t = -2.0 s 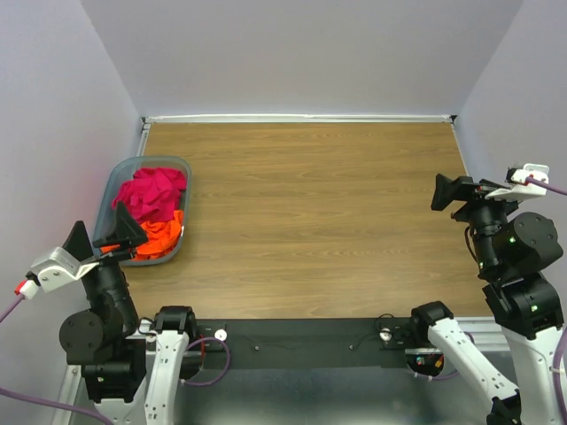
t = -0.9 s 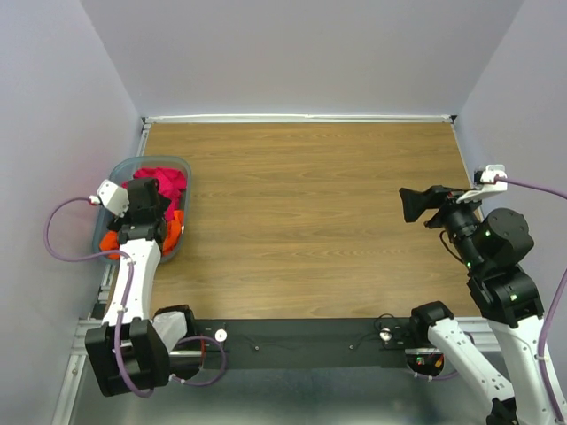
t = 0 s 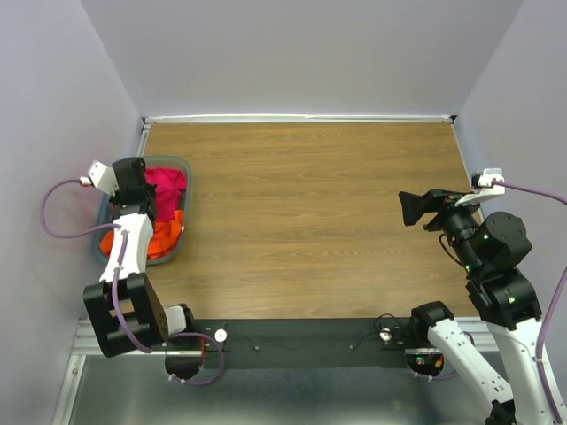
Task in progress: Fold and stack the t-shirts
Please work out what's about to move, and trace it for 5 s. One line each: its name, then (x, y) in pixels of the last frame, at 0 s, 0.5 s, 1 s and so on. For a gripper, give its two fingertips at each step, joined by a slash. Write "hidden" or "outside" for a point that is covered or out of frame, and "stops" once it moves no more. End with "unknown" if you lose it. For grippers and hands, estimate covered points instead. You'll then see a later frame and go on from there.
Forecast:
pink t-shirt: (152, 193) (215, 133) (342, 153) (370, 201) (331, 228) stops
robot's left gripper: (143, 191)/(143, 191) (217, 53)/(217, 53) (373, 36)/(373, 36) (292, 107)/(292, 107) (245, 164)/(268, 162) (264, 227)/(284, 221) (273, 254)/(291, 251) (271, 256)/(285, 254) (268, 258)/(284, 257) (286, 257)/(286, 257) (251, 234)/(251, 234)
robot's right gripper: (403, 190)/(434, 188) (385, 190)/(415, 187) (401, 181)/(434, 179) (410, 185)/(444, 180) (377, 200)/(405, 196) (381, 198)/(410, 201) (380, 199)/(409, 203) (380, 200)/(409, 203) (379, 200)/(408, 203) (380, 200)/(408, 204) (403, 212)/(422, 220)

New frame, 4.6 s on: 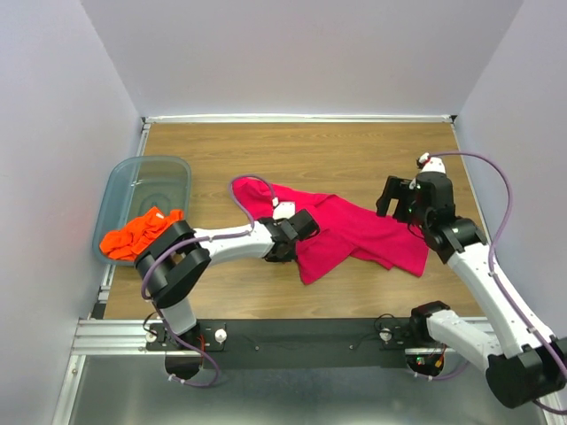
pink t-shirt: (331, 228) (331, 229) (330, 229) (326, 228) (321, 228) stops
robot's left gripper: (282, 257)/(282, 257) (244, 227)/(244, 227) (238, 218)/(238, 218) (220, 210)/(220, 210) (205, 200)/(205, 200) (208, 197)/(208, 197) (212, 195)/(212, 195) (212, 194)/(212, 194) (212, 193)/(212, 193) (212, 193)/(212, 193) (209, 187)/(209, 187)
robot's right gripper: (379, 201)/(408, 206) (411, 216)/(428, 225) (415, 233)/(433, 251) (408, 227)/(424, 242) (411, 224)/(429, 240) (413, 232)/(429, 248) (410, 250)/(421, 264) (409, 262)/(416, 271) (411, 261)/(417, 271) (412, 263)/(414, 267) (422, 240)/(422, 240)

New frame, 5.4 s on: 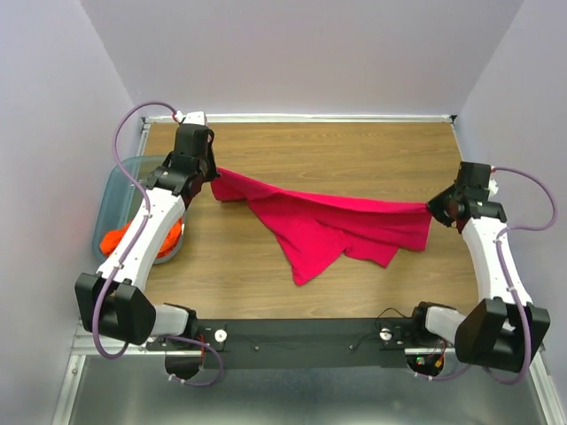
pink t-shirt: (322, 222) (319, 223) (319, 223) (319, 223) (319, 223) (319, 223) (319, 223) (319, 223) (319, 223) (324, 219) (340, 126)
robot's left gripper: (209, 168)/(209, 168) (219, 183)/(219, 183) (225, 173)/(225, 173) (222, 175)/(222, 175) (222, 179)/(222, 179) (222, 179)/(222, 179) (221, 180)/(221, 180) (221, 180)/(221, 180) (221, 181)/(221, 181) (217, 177)/(217, 177) (172, 52)/(172, 52)
robot's right gripper: (429, 209)/(429, 209) (417, 215)/(417, 215) (417, 184)/(429, 197) (410, 210)/(417, 220) (410, 205)/(416, 214) (409, 211)/(415, 221) (410, 208)/(416, 217) (413, 204)/(419, 213) (414, 208)/(416, 213) (424, 196)/(424, 196) (503, 66)/(503, 66)

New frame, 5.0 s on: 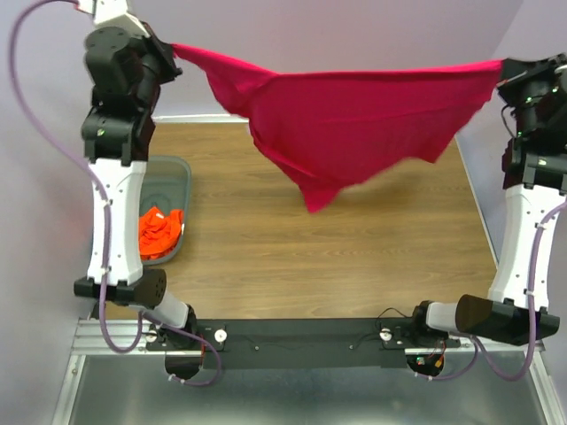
pink t-shirt: (341, 118) (314, 122) (341, 155) (322, 134) (312, 141) (317, 202) (315, 225) (313, 209) (313, 212) (314, 215) (315, 218)
robot's left gripper: (167, 46)/(167, 46) (93, 44)/(93, 44) (112, 46)/(112, 46) (120, 40)/(120, 40) (41, 77)/(41, 77) (112, 62)/(112, 62) (205, 116)/(205, 116) (218, 119)/(218, 119) (219, 142)/(219, 142) (217, 161)/(217, 161) (218, 177)/(218, 177)
robot's right gripper: (508, 60)/(508, 60) (561, 54)/(561, 54) (547, 57)/(547, 57) (535, 59)/(535, 59) outside (543, 101)/(543, 101) (434, 153)/(434, 153) (416, 156)/(416, 156) (420, 151)/(420, 151) stops

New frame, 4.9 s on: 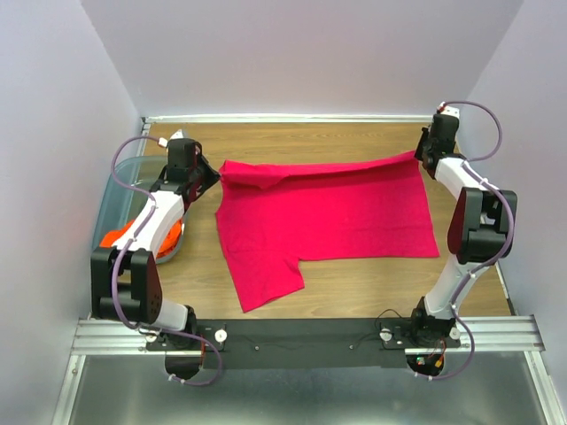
pink t-shirt: (315, 218) (315, 219) (315, 220) (315, 221) (315, 221) (315, 221) (315, 221) (315, 223) (323, 234) (327, 241) (327, 241)
robot's left gripper: (218, 174)/(218, 174) (219, 183)/(219, 183) (219, 180)/(219, 180) (219, 190)/(219, 190) (222, 205)/(222, 205) (211, 209)/(229, 194) (241, 212)/(252, 207) (257, 247)/(270, 243) (261, 272)/(280, 264) (201, 210)/(217, 196) (203, 199)/(217, 188)
robot's right gripper: (423, 151)/(423, 151) (424, 158)/(424, 158) (425, 163)/(425, 163) (422, 180)/(422, 180) (420, 189)/(420, 189) (411, 183)/(428, 192) (378, 188)/(393, 195) (369, 233)/(384, 243) (370, 239)/(387, 250) (380, 188)/(396, 196) (396, 168)/(405, 175)

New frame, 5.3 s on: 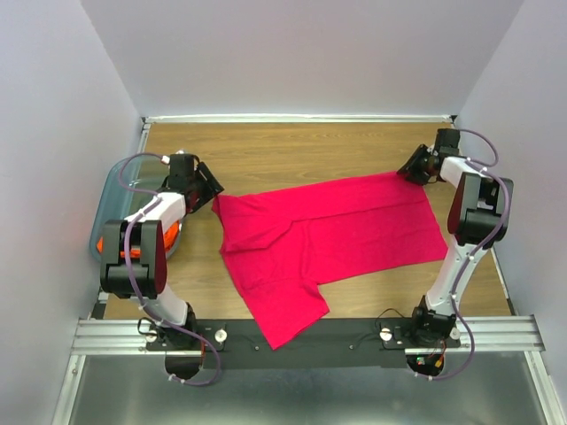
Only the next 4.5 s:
pink t-shirt: (327, 241) (336, 239) stops
robot's left gripper: (207, 199)/(222, 188) (221, 192)/(234, 184) (232, 186)/(236, 184) (234, 187)/(234, 187) (228, 188)/(231, 186) (222, 175)/(245, 168) (276, 216)/(293, 223) (282, 223)/(293, 230) (280, 224)/(290, 232) (275, 218)/(283, 223)
robot's right gripper: (398, 173)/(405, 179) (414, 176)/(421, 182) (414, 176)/(421, 183) (416, 176)/(423, 183) (425, 177)/(431, 184) (418, 155)/(428, 164) (366, 185)/(386, 194) (368, 190)/(388, 199) stops

